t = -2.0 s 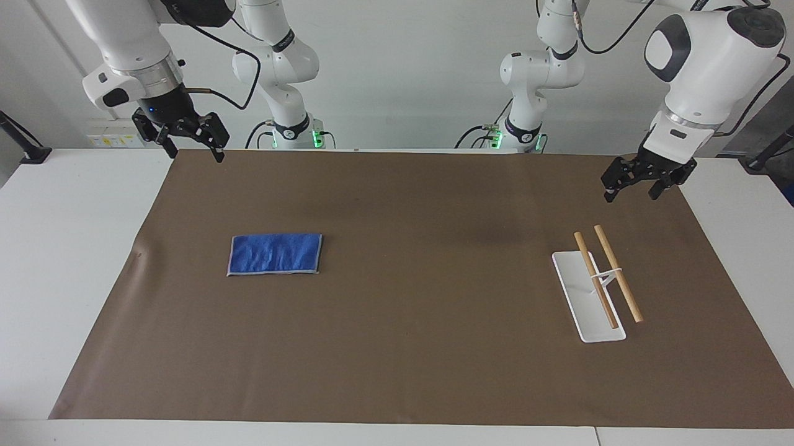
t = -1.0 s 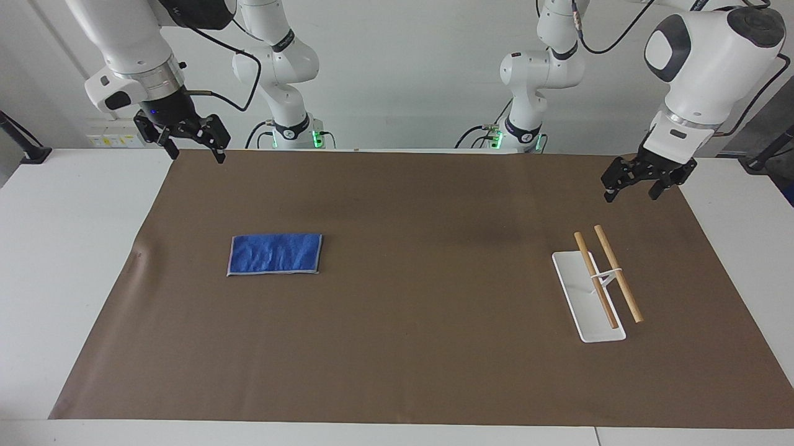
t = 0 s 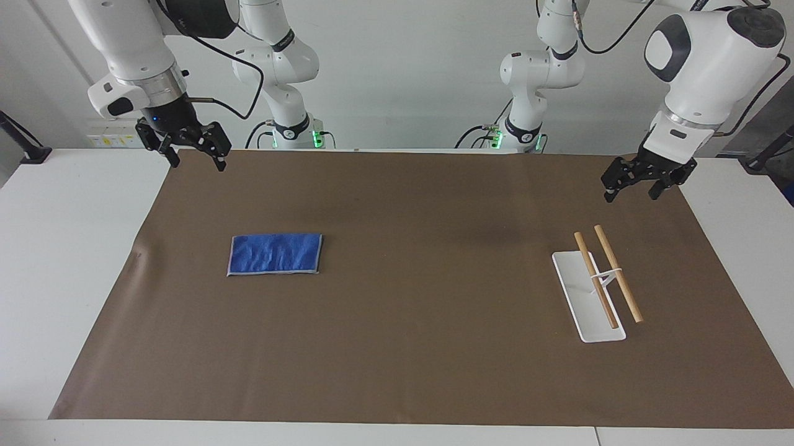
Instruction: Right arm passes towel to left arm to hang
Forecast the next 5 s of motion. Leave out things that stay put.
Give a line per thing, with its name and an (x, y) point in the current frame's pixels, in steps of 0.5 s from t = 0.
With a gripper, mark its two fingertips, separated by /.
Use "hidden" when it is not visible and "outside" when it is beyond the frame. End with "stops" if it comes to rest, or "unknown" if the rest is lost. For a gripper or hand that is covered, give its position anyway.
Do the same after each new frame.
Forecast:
blue towel: (275, 254) (275, 254) (275, 254) (275, 254) (275, 254) (275, 255) (280, 261) (303, 272) (356, 270) (404, 255) (445, 239)
robot's right gripper: (179, 167)/(221, 171) (216, 221)/(255, 222) (235, 248)/(270, 246) (244, 254)/(278, 251) (248, 252)/(281, 249) (262, 254)/(269, 253) (267, 255)/(269, 255) (299, 260)/(301, 260) (352, 259)/(353, 258) (418, 239)/(419, 239) (445, 227)/(446, 227)

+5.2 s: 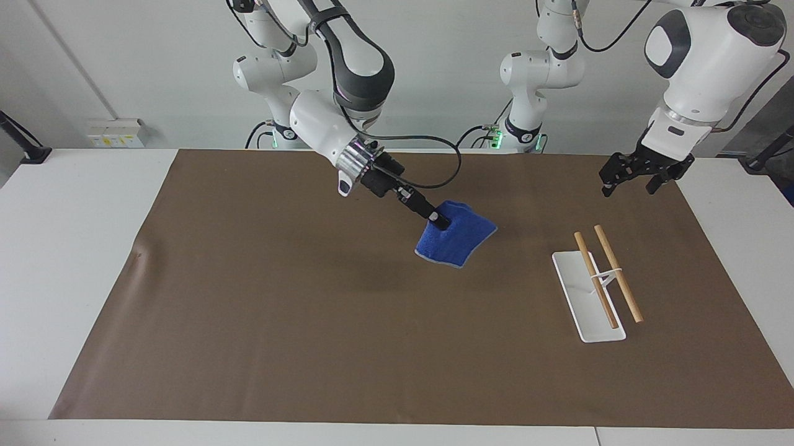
blue towel: (455, 234) (455, 234) (457, 234) (466, 234) (474, 234) (483, 231) (491, 225) (492, 227) (497, 232) (510, 246) (518, 246)
robot's left gripper: (608, 193)/(649, 190) (607, 198)/(639, 185) (590, 211)/(606, 188) (570, 219)/(573, 195) (556, 225)/(551, 202) (533, 231)/(524, 210) (529, 237)/(521, 221) (526, 236)/(524, 231) (526, 234)/(526, 234) (527, 234)/(527, 234) (542, 237)/(542, 237)
robot's right gripper: (446, 226)/(446, 227) (445, 227)/(446, 227) (445, 228)/(445, 228) (457, 227)/(457, 227) (467, 228)/(466, 229) (481, 218)/(481, 218) (482, 219)/(482, 219) (481, 219)/(481, 219) (479, 221)/(479, 221) (458, 232)/(461, 233) (398, 267)/(420, 257)

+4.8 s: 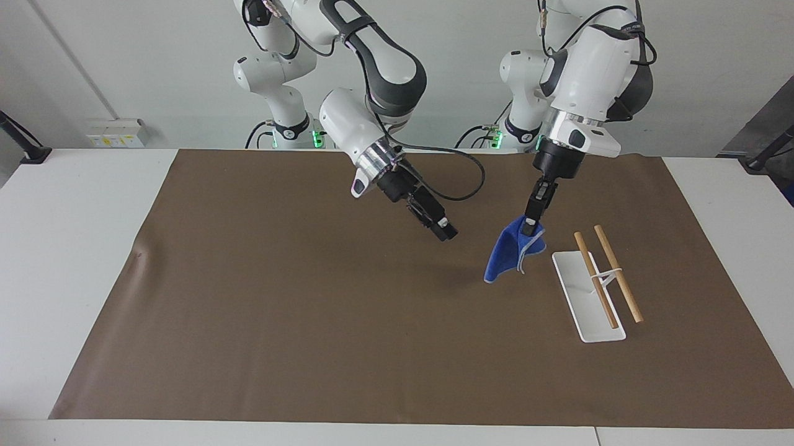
blue towel: (512, 247) (524, 245) (587, 254) (614, 252) (624, 253) (620, 266) (616, 273) (615, 276) (613, 276) (603, 278) (600, 279)
robot's left gripper: (529, 235)/(529, 234) (575, 242)/(575, 241) (627, 238)/(627, 237) (651, 232)/(651, 231) (667, 235)/(667, 234) (662, 256)/(662, 255) (668, 269)/(668, 268) (668, 277)/(668, 277) (669, 279)/(669, 277) (675, 286)/(674, 266) (675, 284)/(676, 264)
robot's right gripper: (426, 250)/(441, 243) (370, 281)/(399, 269) (311, 299)/(349, 286) (242, 289)/(286, 281) (203, 253)/(248, 253) (161, 182)/(205, 187) (171, 168)/(212, 174) (174, 168)/(214, 173) (173, 168)/(214, 173) (173, 168)/(214, 173) (169, 158)/(212, 163)

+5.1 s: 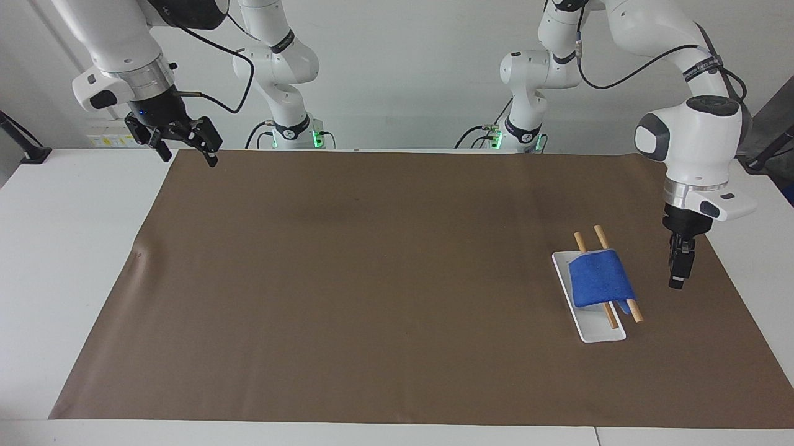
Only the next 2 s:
robot's left gripper: (672, 281)/(677, 261) (666, 260)/(682, 241) (644, 229)/(670, 215) (612, 197)/(645, 187) (617, 176)/(658, 169)

